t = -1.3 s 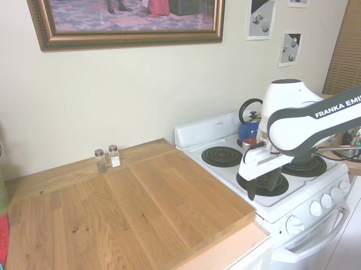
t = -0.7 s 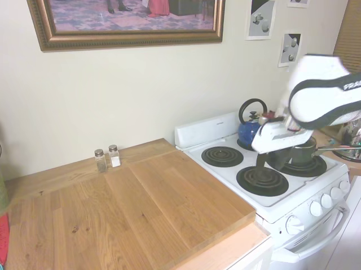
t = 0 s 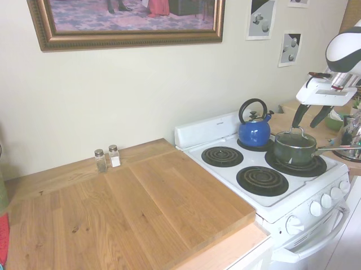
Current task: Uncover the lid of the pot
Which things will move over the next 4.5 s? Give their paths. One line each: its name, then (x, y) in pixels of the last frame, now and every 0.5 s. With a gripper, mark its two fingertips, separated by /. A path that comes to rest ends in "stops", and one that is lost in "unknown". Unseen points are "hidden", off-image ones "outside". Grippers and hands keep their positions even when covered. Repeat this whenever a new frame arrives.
glass pot lid: (296, 139) (296, 139) (296, 139) (296, 139) (288, 138) (270, 137) (237, 153) (199, 177) (189, 180) (189, 180)
robot gripper: (294, 127)/(312, 127) (292, 129)/(307, 125) (292, 130)/(302, 125) (294, 131)/(300, 128) (288, 131)/(291, 129) (269, 128)/(272, 127) (236, 144)/(238, 142) (198, 169)/(202, 168) (189, 173)/(193, 171) (188, 173)/(193, 170)

